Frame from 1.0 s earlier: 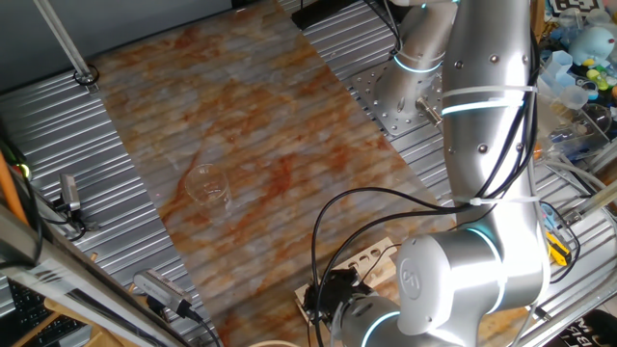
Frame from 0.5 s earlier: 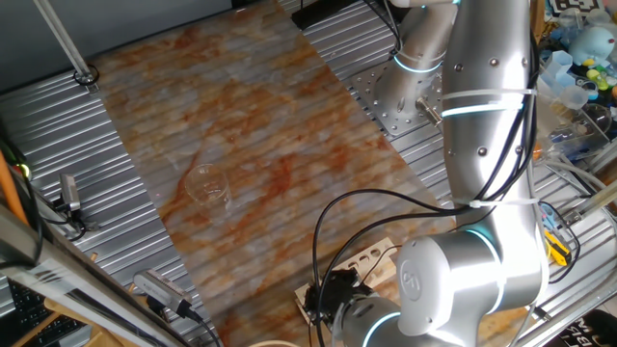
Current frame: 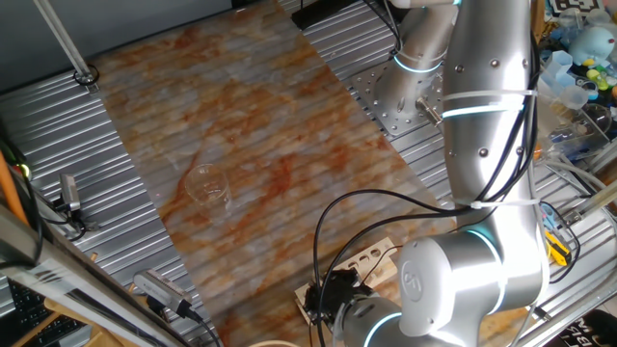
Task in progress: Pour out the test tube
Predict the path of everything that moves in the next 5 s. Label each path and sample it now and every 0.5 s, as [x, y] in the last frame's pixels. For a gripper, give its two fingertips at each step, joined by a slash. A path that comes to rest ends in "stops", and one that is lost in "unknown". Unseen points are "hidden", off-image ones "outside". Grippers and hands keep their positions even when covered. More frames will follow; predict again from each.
gripper: [319, 277]/[314, 281] [319, 278]/[314, 282] [319, 277]/[314, 281] [319, 278]/[314, 282] [319, 278]/[314, 282] [319, 278]/[313, 281] [320, 277]/[312, 283] [321, 275]/[310, 284] [323, 272]/[308, 284] [323, 269]/[307, 281] [316, 257]/[300, 270]

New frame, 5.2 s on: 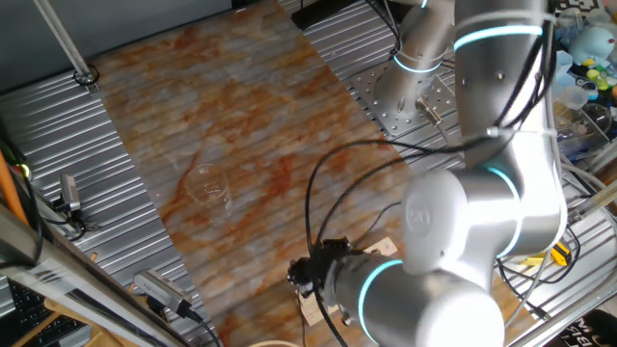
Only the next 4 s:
gripper: [311, 248]/[295, 261] [302, 230]/[286, 242] [289, 207]/[272, 218] [274, 178]/[256, 186] [262, 159]/[252, 162] [259, 158]/[254, 158] [256, 159]/[256, 159] [256, 161]/[256, 161] [255, 165]/[255, 165]

